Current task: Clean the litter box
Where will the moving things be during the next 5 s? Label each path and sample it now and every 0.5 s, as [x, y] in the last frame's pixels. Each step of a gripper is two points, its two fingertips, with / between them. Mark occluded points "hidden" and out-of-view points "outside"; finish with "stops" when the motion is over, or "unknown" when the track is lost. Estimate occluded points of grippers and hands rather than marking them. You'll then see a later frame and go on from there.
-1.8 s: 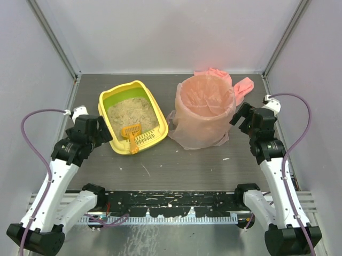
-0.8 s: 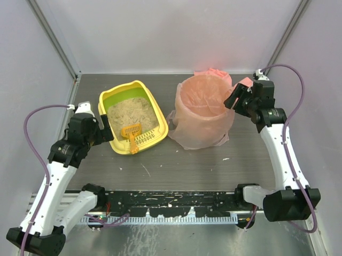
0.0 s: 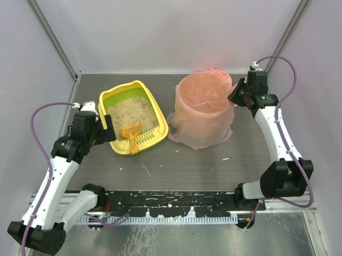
bin lined with pink bag: [203, 110] [202, 102] [201, 99] stops
robot's left gripper: [92, 137]/[113, 133] [93, 137]/[114, 133] [94, 137]/[114, 133] [94, 138]/[114, 134] [95, 133]/[113, 125] [97, 128]/[115, 120] [100, 130]/[115, 123] [104, 129]/[115, 124] [107, 129]/[114, 126] [108, 129]/[113, 127] [111, 131]/[116, 129]
robot's right gripper: [229, 98]/[232, 99] [230, 89]/[233, 90] [230, 84]/[232, 85] [226, 74]/[239, 79] [235, 79]/[251, 86] [193, 104]/[208, 104] [152, 116]/[163, 112] [153, 115]/[161, 111] [157, 114]/[161, 113] [157, 115]/[162, 113] [160, 120]/[165, 118]

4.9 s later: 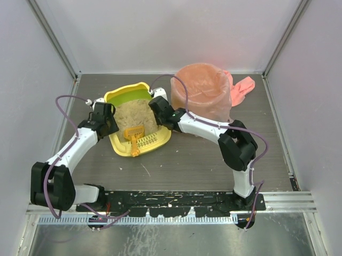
yellow litter box: [137, 119] [142, 129] [144, 135] stops
orange litter scoop: [134, 138] [140, 148] [143, 155] [143, 155] [143, 155] [143, 155] [144, 154] [149, 152] [152, 150] stops
robot's left gripper: [110, 131]/[116, 128] [115, 142]/[121, 140] [109, 154]/[123, 147] [99, 146]/[118, 138] [97, 143]/[116, 136] [97, 142]/[117, 137] stops
robot's right gripper: [160, 119]/[164, 117] [166, 129]/[170, 128] [168, 134]/[174, 131] [166, 128]/[179, 122] [151, 163]/[164, 152] [138, 178]/[152, 165] [149, 170]/[162, 158] [165, 153]/[179, 145] [171, 153]/[189, 152] [171, 157]/[182, 163] [167, 158]/[172, 162]

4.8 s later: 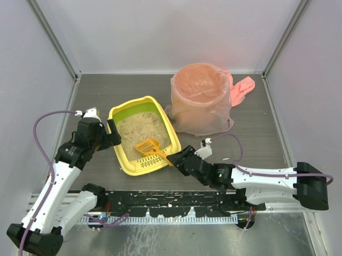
orange litter scoop: [152, 150] [157, 146] [156, 127] [155, 124] [154, 127] [152, 127] [152, 127] [151, 126] [149, 126] stops
robot's left gripper: [100, 142]/[119, 137] [100, 142]/[119, 137] [92, 128]/[113, 125] [115, 117]/[133, 124] [137, 114]/[146, 133] [151, 119]/[156, 136] [153, 121]/[156, 131] [154, 123]/[155, 126] [151, 120]/[153, 123] stops
robot's right gripper: [168, 157]/[174, 162] [169, 154]/[171, 156] [163, 134]/[167, 134] [162, 127]/[166, 126] [163, 129]/[166, 127] [160, 127]/[164, 125] [159, 126]/[162, 125] [158, 124]/[166, 120] [160, 115]/[171, 110] [154, 113]/[164, 107] [150, 114]/[158, 111]

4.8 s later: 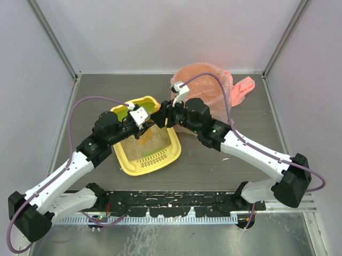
orange litter scoop: [148, 127] [148, 127] [148, 127] [148, 127] [150, 125] [151, 125] [152, 125] [155, 123] hidden hidden hidden
robot's left gripper: [151, 118]/[153, 122] [151, 119]/[153, 122] [151, 118]/[153, 122] [151, 118]/[153, 121] [135, 113]/[152, 126] [112, 128]/[131, 132] [103, 139]/[124, 139] [100, 136]/[121, 134] [95, 137]/[117, 134] [83, 145]/[104, 139] [72, 150]/[92, 141]
robot's right gripper: [151, 115]/[159, 111] [151, 112]/[156, 110] [150, 113]/[156, 110] [152, 112]/[154, 111] [154, 110]/[157, 109] [156, 110]/[159, 109] [156, 109]/[159, 108] [152, 108]/[156, 106] [152, 111]/[156, 109] [141, 111]/[144, 109] [142, 114]/[145, 111]

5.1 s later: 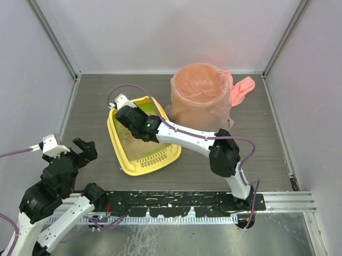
orange litter scoop: hidden hidden [143, 125] [149, 123] [152, 122] hidden hidden hidden hidden [146, 119] [148, 118]
robot's right gripper: [142, 115]/[144, 113] [138, 115]/[141, 112] [131, 113]/[135, 111] [141, 106]/[145, 105] [145, 106]/[149, 104] [144, 110]/[147, 107] [141, 107]/[144, 105] [139, 103]/[142, 101] [135, 107]/[138, 105] [133, 110]/[136, 107] [137, 107]/[140, 105]

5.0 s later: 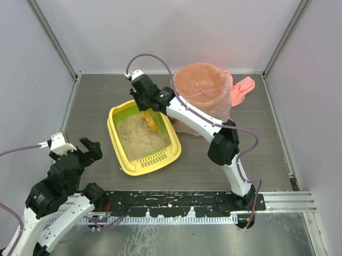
orange litter scoop: [148, 118] [150, 124] [153, 132] [156, 135] [151, 137] [149, 138] [149, 138] [150, 136] [154, 134] [155, 129] [154, 127]
robot's left gripper: [78, 150]/[98, 142] [78, 150]/[98, 142] [79, 150]/[98, 142] [81, 150]/[101, 142] [81, 149]/[101, 141] [82, 149]/[102, 141] [82, 149]/[102, 141] [83, 149]/[103, 141] [88, 147]/[108, 140] [93, 143]/[113, 139] [92, 142]/[113, 138]
robot's right gripper: [138, 106]/[142, 104] [143, 109]/[147, 108] [152, 116]/[156, 115] [161, 120]/[165, 121] [158, 126]/[162, 127] [157, 127]/[160, 129] [161, 130]/[164, 132] [167, 129]/[169, 131] [175, 127]/[176, 129] [177, 123]/[178, 125] [180, 121]/[180, 122]

